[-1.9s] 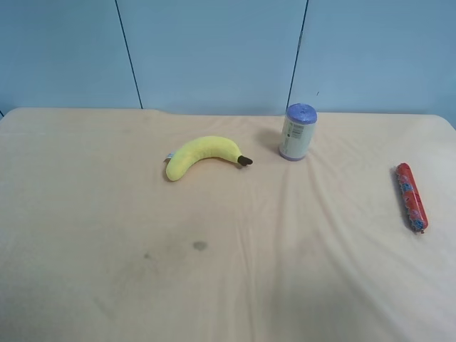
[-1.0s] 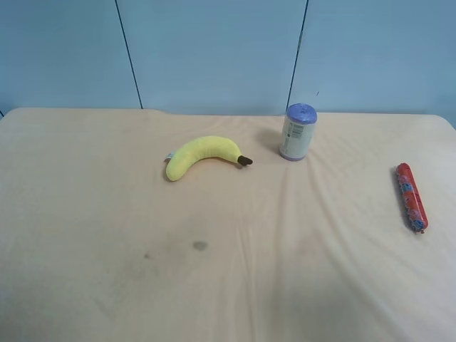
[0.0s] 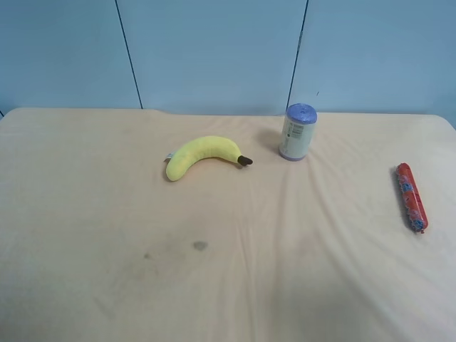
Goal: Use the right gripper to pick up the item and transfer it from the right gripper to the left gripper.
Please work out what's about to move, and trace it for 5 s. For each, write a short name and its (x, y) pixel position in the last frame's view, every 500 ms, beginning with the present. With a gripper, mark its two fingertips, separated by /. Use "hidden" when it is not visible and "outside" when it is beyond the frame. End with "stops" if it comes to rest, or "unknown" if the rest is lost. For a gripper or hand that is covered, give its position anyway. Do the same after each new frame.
right gripper: outside outside (454, 244)/(455, 251) (453, 237)/(455, 244) (446, 223)/(455, 230) (425, 215)/(455, 222) (405, 213)/(455, 220) (395, 213)/(451, 220) (389, 214)/(445, 221) (386, 214)/(442, 221) (386, 213)/(441, 220)

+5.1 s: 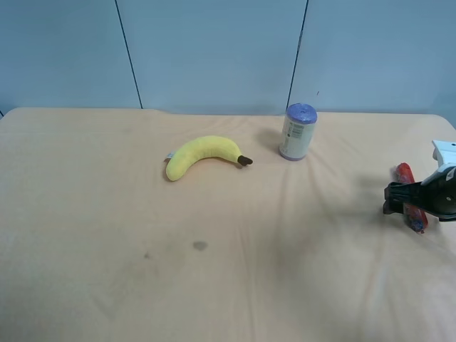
red wrapped sausage: (412, 197) (412, 197) (410, 197) (407, 188) (382, 157) (313, 97) (266, 70) (233, 62) stops
right gripper: (385, 213)/(440, 219) (394, 215)/(433, 219) (404, 215)/(424, 215) (401, 207)/(421, 207) (379, 178)/(398, 176) (318, 119)/(332, 111) (279, 95)/(291, 83) (255, 91)/(265, 76) (255, 91)/(265, 76) (253, 91)/(263, 75) (249, 90)/(260, 75)

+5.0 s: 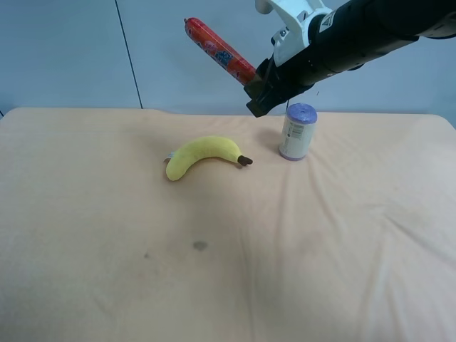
left gripper: outside outside outside (56, 160)/(17, 94) (125, 99)/(77, 38) (182, 63)/(140, 9) (221, 54)/(187, 7) (231, 60)/(201, 12) (212, 73)/(183, 19) (193, 75)/(166, 19) (195, 68)/(167, 14)

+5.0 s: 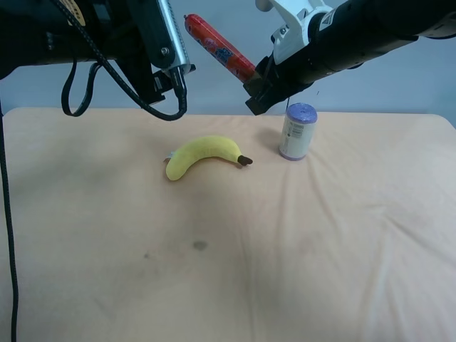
red wrapped sausage: (230, 58) (230, 58) (230, 58) (231, 57) (231, 57) (231, 61) (229, 66) (230, 68) (232, 72) (231, 73) (229, 78)
left gripper: (195, 68)/(167, 14) (195, 63)/(173, 9) (203, 56)/(185, 4) (214, 60)/(197, 7) (225, 65)/(208, 10) (235, 71)/(219, 15) (237, 77)/(224, 20) (237, 77)/(223, 20) (225, 68)/(209, 12) (208, 77)/(195, 18) (209, 99)/(201, 38)

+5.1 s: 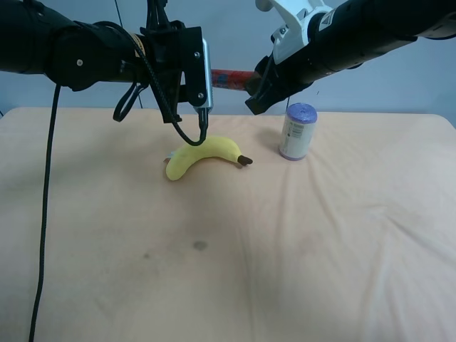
red wrapped sausage: (229, 79) (229, 77) (229, 75) (230, 73) (231, 71) (231, 71) (230, 70) (230, 70) (229, 67) (228, 59) (229, 48)
left gripper: (209, 103)/(202, 41) (220, 104)/(212, 43) (232, 106)/(223, 44) (237, 108)/(227, 46) (240, 108)/(230, 49) (239, 98)/(232, 56) (236, 82)/(234, 61) (235, 81)/(233, 61) (234, 78)/(232, 58) (233, 70)/(231, 49) (233, 59)/(229, 38)
right gripper: (249, 88)/(259, 73) (249, 87)/(260, 71) (250, 86)/(260, 69) (252, 84)/(262, 68) (254, 83)/(263, 66) (254, 83)/(263, 66) (254, 82)/(262, 66) (253, 82)/(262, 65) (251, 87)/(267, 60) (279, 84)/(306, 53) (327, 74)/(364, 45)

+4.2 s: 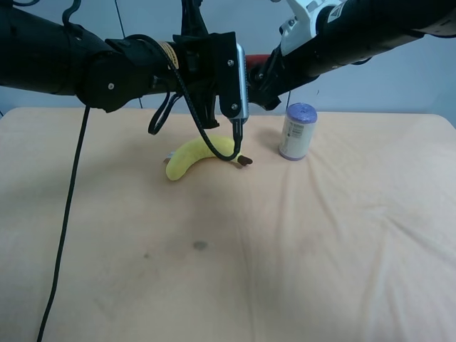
red wrapped sausage: (228, 66) (228, 55) (229, 44) (229, 33) (229, 32) (229, 32) (229, 32) (229, 32) (227, 28) (169, 27) (87, 46)
left gripper: (234, 76)/(232, 56) (233, 65)/(230, 45) (232, 54)/(229, 33) (232, 43)/(227, 22) (231, 42)/(227, 21) (231, 42)/(227, 20) (231, 42)/(227, 21) (231, 43)/(227, 21) (228, 39)/(222, 18) (174, 30)/(163, 17) (97, 39)/(82, 34)
right gripper: (250, 90)/(271, 57) (298, 80)/(329, 50) (346, 71)/(387, 42) (394, 61)/(445, 35) outside outside outside outside outside outside outside

